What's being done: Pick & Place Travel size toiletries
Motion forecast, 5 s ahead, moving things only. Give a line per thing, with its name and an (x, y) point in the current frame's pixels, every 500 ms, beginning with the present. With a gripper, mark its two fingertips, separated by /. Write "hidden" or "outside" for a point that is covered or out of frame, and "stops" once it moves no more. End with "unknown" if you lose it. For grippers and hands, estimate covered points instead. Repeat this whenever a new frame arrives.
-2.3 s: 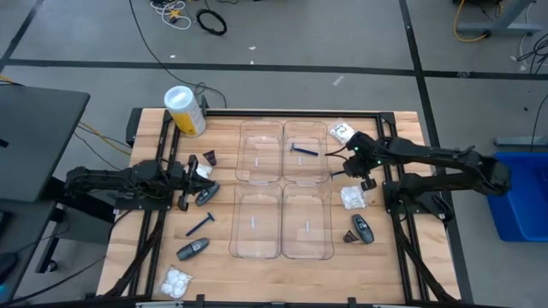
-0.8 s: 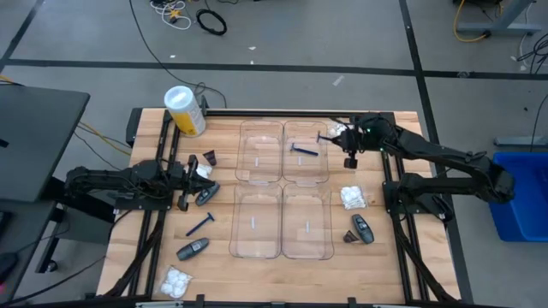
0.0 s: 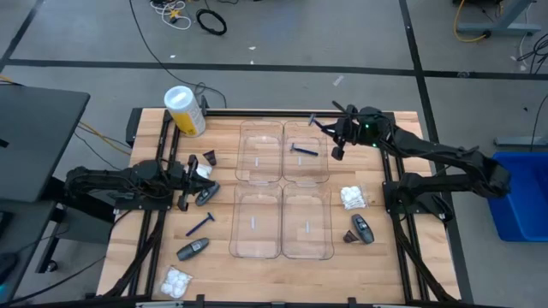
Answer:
blue disposable razor: (320, 126) (312, 139) (307, 144) stops
blue disposable razor: (304, 151) (304, 151) (304, 151) (304, 151) (300, 161) stops
robot's right gripper: (322, 130)/(323, 127) (314, 142)/(314, 139) (310, 148)/(311, 145) (310, 148)/(311, 145) (310, 150)/(311, 143) (310, 151)/(312, 142) (310, 151)/(311, 142) (311, 146)/(312, 141) (311, 146)/(312, 142) (313, 144)/(313, 142) (317, 145)/(317, 144)

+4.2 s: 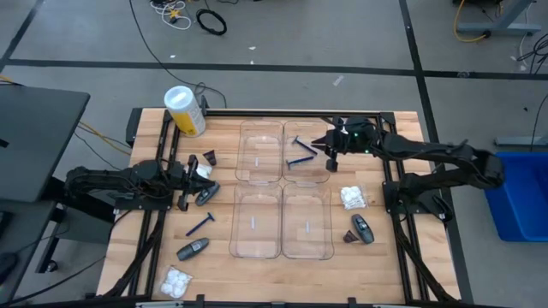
robot's right gripper: (312, 145)/(312, 143) (315, 143)/(315, 141) (318, 144)/(318, 144) (324, 146)/(324, 146) (334, 153)/(334, 153) (338, 177)/(338, 177) (342, 186)/(342, 186) (343, 187)/(343, 187) (343, 188)/(343, 188) (339, 177)/(339, 176) (342, 174)/(342, 173)

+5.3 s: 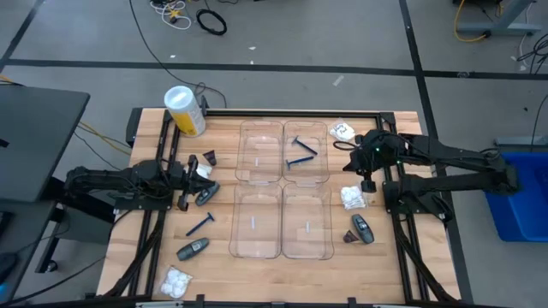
robot's right gripper: (344, 170)/(344, 170) (348, 167)/(348, 166) (348, 171)/(347, 166) (348, 174)/(348, 164) (345, 180)/(346, 169) (345, 182)/(346, 172) (345, 187)/(346, 175) (344, 192)/(345, 181) (344, 186)/(349, 175) (342, 188)/(346, 178) (339, 192)/(343, 180)

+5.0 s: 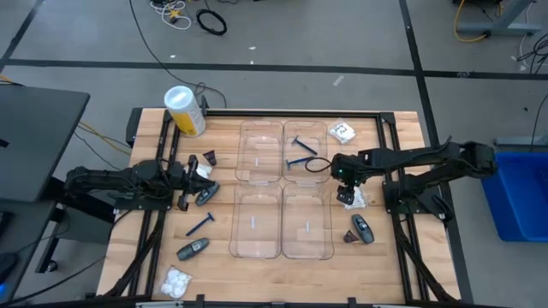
bag of white cotton: (354, 198) (354, 198) (355, 197) (356, 197) (356, 197) (355, 194) (354, 186) (352, 183) (349, 181) (347, 182) (341, 180)
robot's right gripper: (339, 192)/(343, 180) (339, 194)/(342, 183) (339, 193)/(342, 185) (340, 190)/(342, 187) (341, 188)/(341, 188) (341, 185)/(341, 185) (342, 181)/(342, 181) (341, 179)/(341, 179) (343, 174)/(343, 174) stops

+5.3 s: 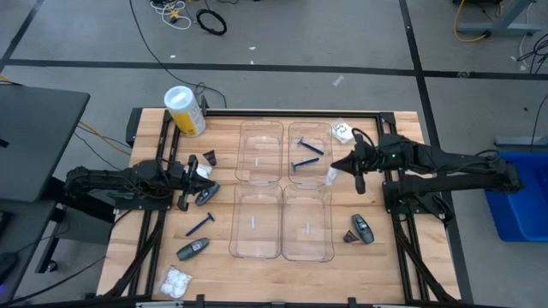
bag of white cotton: (333, 175) (330, 180) (321, 192) (311, 208) (308, 217) stops
robot's right gripper: (331, 166)/(331, 165) (327, 170)/(327, 170) (316, 181)/(316, 181) (304, 201)/(304, 201) (300, 212)/(300, 212) (302, 214)/(302, 213) (304, 217)/(301, 207) (302, 214)/(300, 204) (306, 207)/(303, 198) (311, 204)/(309, 198) (321, 198)/(319, 193)

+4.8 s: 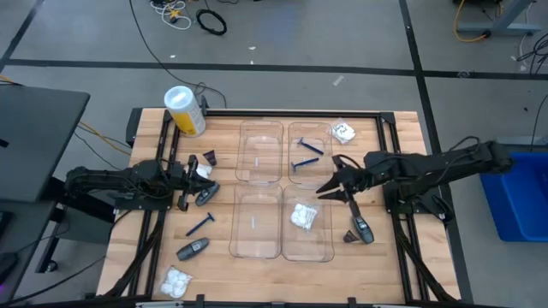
robot's right gripper: (318, 198)/(316, 193) (327, 195)/(325, 190) (337, 195)/(335, 190) (338, 188)/(338, 183) (341, 187)/(341, 183) (340, 174)/(341, 174) (342, 164)/(342, 164) (332, 163)/(332, 163) (330, 163)/(330, 163) (335, 163)/(335, 163) (335, 172)/(335, 172)

